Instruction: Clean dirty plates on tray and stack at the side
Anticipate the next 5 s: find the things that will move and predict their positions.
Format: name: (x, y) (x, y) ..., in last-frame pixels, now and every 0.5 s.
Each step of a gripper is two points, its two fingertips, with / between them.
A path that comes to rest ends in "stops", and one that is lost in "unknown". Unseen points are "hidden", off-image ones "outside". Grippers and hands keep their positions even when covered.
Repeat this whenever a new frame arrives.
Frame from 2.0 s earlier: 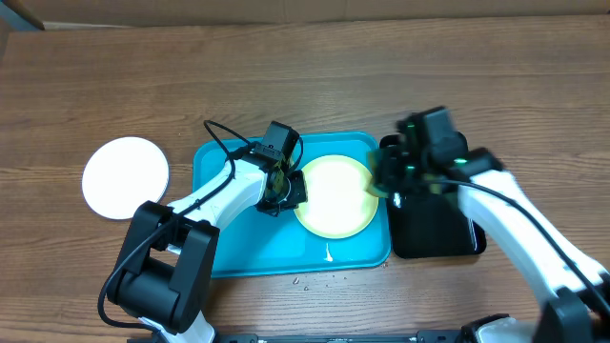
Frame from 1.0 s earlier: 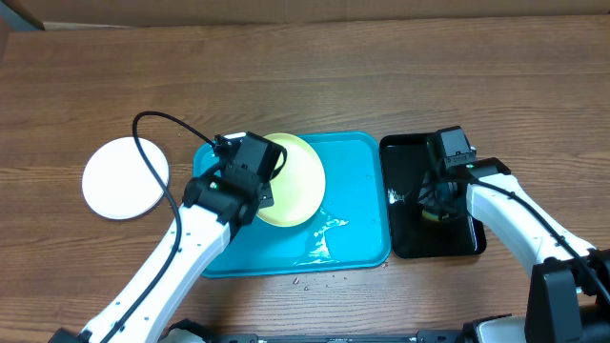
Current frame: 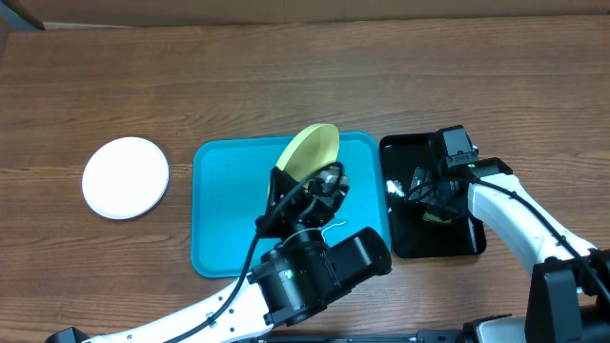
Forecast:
yellow plate: (304, 164) (317, 157) (330, 151) (280, 152) (139, 158) (118, 168) (124, 177) stops
robot's left gripper: (275, 169)/(275, 169) (286, 152)/(287, 152) (298, 152)/(298, 152) (238, 149)/(238, 149) (103, 187)/(103, 187) (86, 199)/(86, 198) (77, 213)/(93, 184) (137, 179)/(164, 151) (161, 172)/(196, 150) stops
robot's right gripper: (421, 191)/(466, 203) (421, 191)/(466, 202) (421, 191)/(466, 202) (421, 191)/(466, 202) (421, 191)/(466, 203) (421, 191)/(466, 202) (421, 191)/(466, 202) (421, 191)/(466, 202) (421, 191)/(466, 202) (421, 191)/(466, 202) (427, 173)/(474, 186)

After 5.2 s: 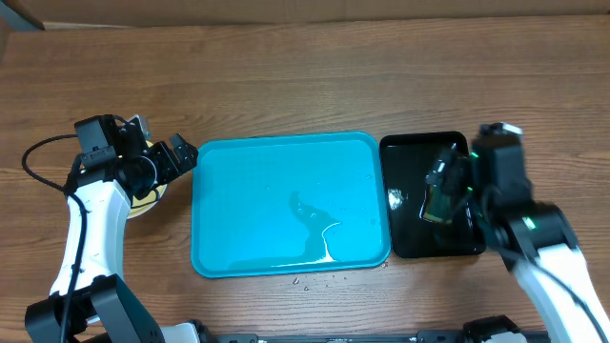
robot's left gripper: (160, 173)/(195, 151) (160, 173)/(195, 151) (160, 173)/(195, 151) (161, 173)/(195, 151) (161, 173)/(195, 151) (161, 173)/(195, 151) (161, 173)/(195, 151) (160, 173)/(195, 151) (159, 170)/(195, 149) (170, 142)/(222, 143) (164, 198)/(221, 204)
robot's right gripper: (440, 157)/(489, 173) (501, 181)/(553, 197) (518, 184)/(564, 192) (459, 186)/(506, 181) (442, 195)/(492, 192) stops

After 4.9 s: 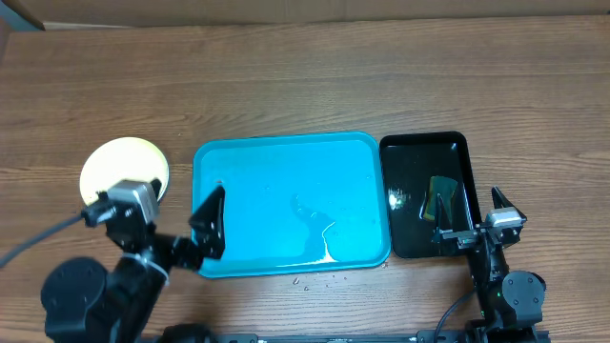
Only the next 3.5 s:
robot's left gripper: (162, 182)/(220, 189) (183, 221)/(235, 229) (147, 184)/(212, 203) (158, 186)/(212, 191) (175, 202)/(223, 200) stops

